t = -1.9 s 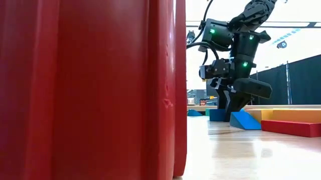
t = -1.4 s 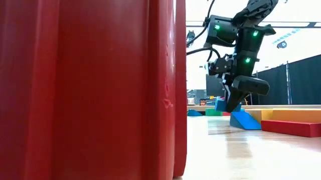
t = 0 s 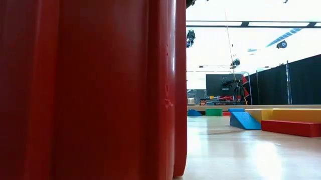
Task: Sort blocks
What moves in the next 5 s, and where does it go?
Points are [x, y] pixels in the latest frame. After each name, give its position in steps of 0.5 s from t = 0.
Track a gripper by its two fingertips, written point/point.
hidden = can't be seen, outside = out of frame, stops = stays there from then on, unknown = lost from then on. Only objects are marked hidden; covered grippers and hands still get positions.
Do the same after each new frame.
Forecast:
yellow rectangular block: [266, 118] [266, 118] [266, 118] [266, 118] [266, 118] [266, 118] [266, 118] [274, 118] [279, 118] stops
orange-yellow block: [299, 119] [299, 119] [299, 119] [299, 119] [300, 119] [300, 119] [301, 119] [306, 119] [309, 119] stops
black robot gripper: outside outside [188, 48]/[184, 45] [209, 58]/[208, 56] [231, 72]/[233, 71] [236, 92]/[238, 91] [240, 111]/[243, 111] [241, 112]/[243, 111] [237, 118]/[243, 117] [233, 119]/[238, 118] [236, 115]/[239, 114]

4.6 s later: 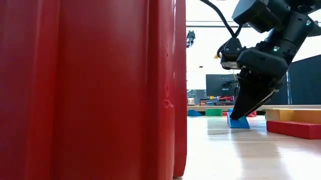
blue triangular block: [238, 121] [242, 119] [243, 118] [243, 118] [243, 118] [242, 118] [235, 119] [224, 119] [221, 119] stops
black robot gripper: [232, 119]/[237, 118] [235, 111]/[238, 111] [230, 97]/[235, 100] [228, 98]/[239, 103] [234, 105]/[246, 111] [239, 115]/[253, 120] [229, 114]/[244, 119] [212, 103]/[224, 110] [213, 116]/[230, 120] [206, 121]/[227, 121] [214, 122]/[224, 120]

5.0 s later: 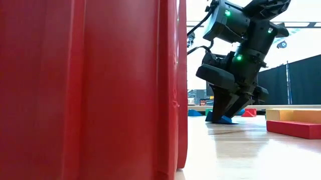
blue triangular block: [220, 118] [232, 117] [231, 97] [213, 53] hidden hidden hidden hidden hidden hidden hidden
black robot gripper: [214, 122]/[224, 120] [227, 121]/[236, 118] [227, 99]/[235, 98] [212, 49]/[219, 55] [190, 24]/[196, 33] [176, 19]/[180, 29] [178, 28]/[183, 34] [180, 36]/[187, 38] [189, 48]/[198, 48] [204, 71]/[212, 71] [194, 74]/[202, 78]

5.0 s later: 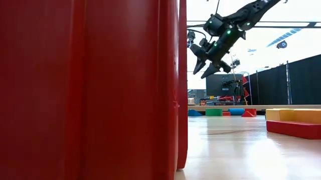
black robot gripper: [194, 74]/[202, 78] [188, 91]/[194, 91] [189, 97]/[191, 96] [177, 105]/[181, 104] [176, 108]/[180, 107] [176, 111]/[180, 110] [176, 114]/[180, 112] [177, 115]/[180, 113] [180, 115]/[183, 114] [180, 112]/[182, 111] [178, 108]/[181, 107]

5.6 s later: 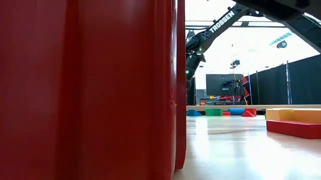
black robot gripper: [176, 103]/[179, 102] [185, 89]/[188, 88] [194, 75]/[197, 74] [226, 85]/[223, 83] [265, 104]/[256, 103] [279, 97]/[268, 99] [300, 96]/[290, 99] [320, 103]/[313, 104] [320, 107]/[314, 107] [320, 109]/[312, 109] [320, 109]/[307, 109]

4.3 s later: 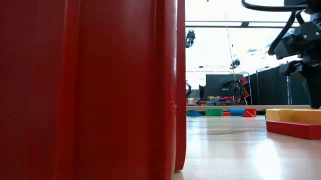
yellow rectangular block: [280, 118] [279, 118] [272, 119] [266, 119] stops
green rectangular block: hidden hidden [254, 111] [241, 114] [232, 116] stops
blue block: hidden hidden hidden hidden hidden [302, 111] [299, 114] [297, 116] stops
black robot gripper: [320, 109]/[314, 109] [320, 109]/[309, 109] [320, 116]/[316, 114] [320, 121]/[317, 118] [318, 121]/[308, 118] [305, 108]/[295, 106] [295, 100]/[286, 98] [288, 96]/[279, 93] [292, 107]/[283, 103] [300, 121]/[291, 118] [297, 121]/[291, 118]

